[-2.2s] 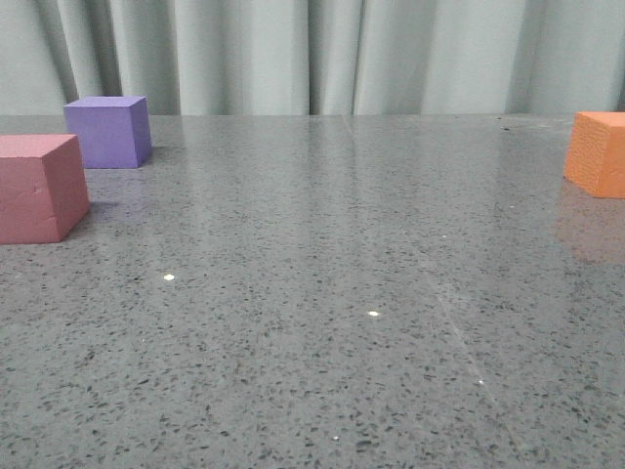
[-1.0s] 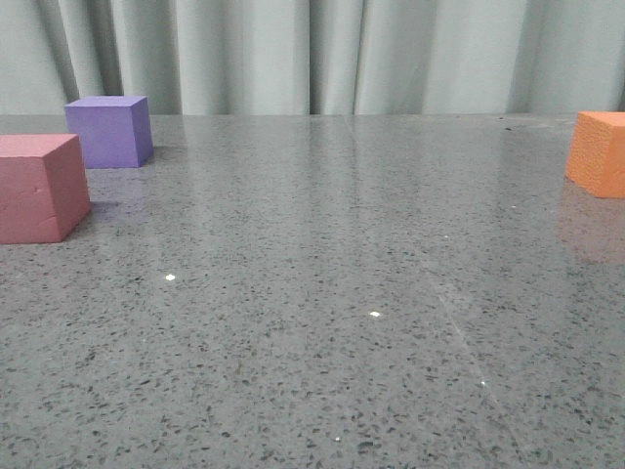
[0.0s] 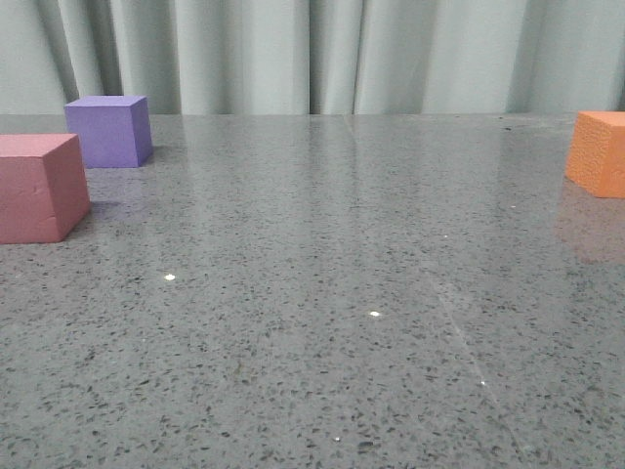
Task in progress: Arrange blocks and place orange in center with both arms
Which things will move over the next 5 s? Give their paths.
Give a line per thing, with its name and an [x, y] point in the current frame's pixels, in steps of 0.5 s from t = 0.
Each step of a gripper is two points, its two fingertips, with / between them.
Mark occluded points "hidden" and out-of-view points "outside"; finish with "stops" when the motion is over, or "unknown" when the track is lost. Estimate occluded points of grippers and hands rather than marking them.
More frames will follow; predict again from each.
orange foam block: [622, 154] [622, 154] [622, 154] [622, 154] [619, 138] [615, 117] [572, 93] [470, 64] [361, 111] [317, 153] [317, 148]
robot's right gripper: outside outside outside [604, 93]/outside [589, 143]/outside [596, 144]/outside [564, 42]/outside [436, 49]/[497, 65] [322, 99]/[384, 105] [293, 139]/[353, 141] [293, 134]/[352, 136]

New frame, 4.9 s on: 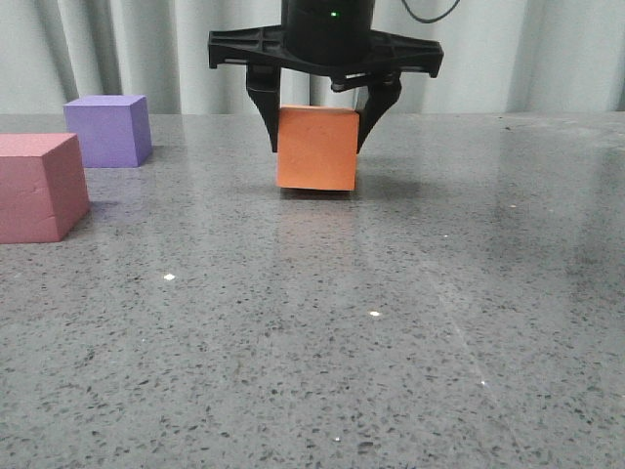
robot's right gripper: [293, 134]/[353, 137] [290, 144]/[349, 146] [275, 156]/[350, 158] [286, 94]/[366, 89] outside outside outside outside outside outside outside

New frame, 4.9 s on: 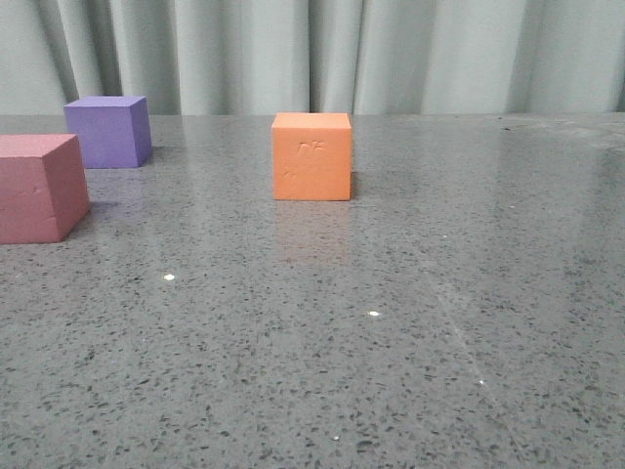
robot's left gripper: outside outside outside outside outside outside outside outside outside [257, 58]/[344, 49] [273, 123]/[351, 125]

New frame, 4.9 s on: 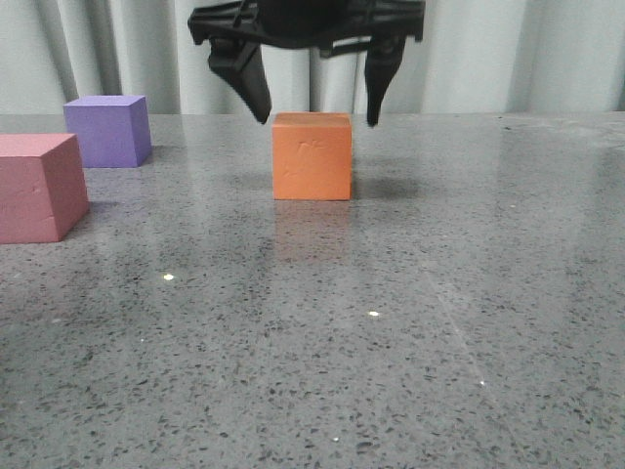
orange foam block: [312, 156] [312, 156] [312, 156] [312, 156] [302, 147] [204, 57] [127, 14] [84, 43] [51, 67] [54, 77] [57, 82]
robot's left gripper: [279, 109]/[358, 108] [272, 132]/[350, 130] [272, 138]/[351, 135] [280, 143]/[344, 141] [281, 132]/[332, 130] outside outside [11, 50]/[71, 49] [26, 49]/[83, 47] [40, 66]/[95, 64] [33, 67]/[89, 64]

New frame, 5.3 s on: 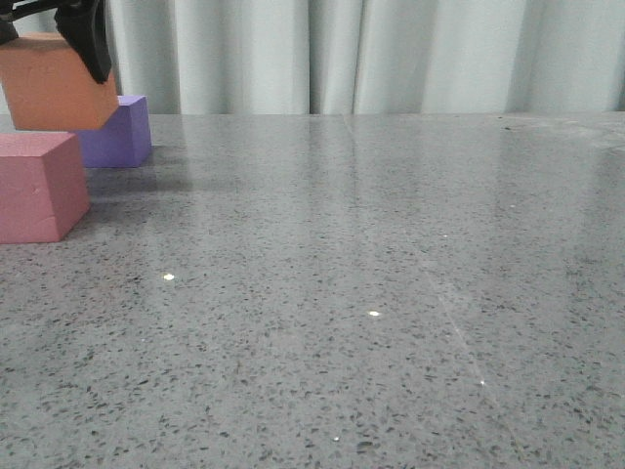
orange foam block: [57, 82] [61, 100] [68, 108] [72, 129] [68, 137] [64, 142] [69, 152] stops
robot's left gripper: [36, 67]/[91, 64] [42, 86]/[96, 83] [47, 84]/[100, 81] [58, 117]/[110, 115] [45, 123]/[96, 121] [50, 132]/[101, 131] [52, 140]/[105, 138] [41, 122]/[107, 119] outside outside outside

